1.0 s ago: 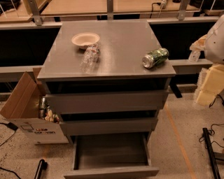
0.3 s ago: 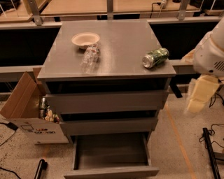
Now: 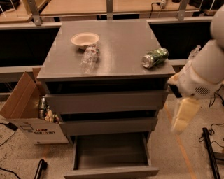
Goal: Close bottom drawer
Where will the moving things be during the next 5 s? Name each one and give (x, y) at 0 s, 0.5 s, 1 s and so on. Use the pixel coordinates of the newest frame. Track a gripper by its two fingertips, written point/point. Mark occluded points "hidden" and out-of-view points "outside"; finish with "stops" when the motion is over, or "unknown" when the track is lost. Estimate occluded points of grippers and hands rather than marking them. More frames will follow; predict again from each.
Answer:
robot gripper: (168, 81)/(175, 132) (162, 105)/(168, 157) (156, 122)/(163, 170) (150, 136)/(157, 177) (148, 141)/(154, 178) (145, 140)/(149, 178) (135, 143)/(138, 178) (127, 148)/(130, 178) (126, 149)/(129, 178) (126, 156)/(127, 178) (124, 166)/(124, 176)

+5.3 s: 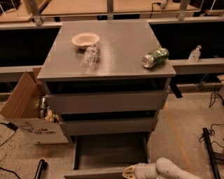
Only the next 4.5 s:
gray cabinet drawer: (111, 156) (111, 156) (111, 156) (111, 156) (111, 152) (111, 148) (110, 143) (110, 139) (110, 134) (110, 133)
robot gripper: (123, 172)/(123, 175) (123, 173)/(123, 175) (124, 174)/(124, 176) (124, 175)/(124, 177) (124, 171)/(124, 173) (123, 164)/(123, 166) (122, 158)/(122, 160) (121, 152)/(120, 154) (120, 148)/(120, 150) (120, 146)/(120, 148)

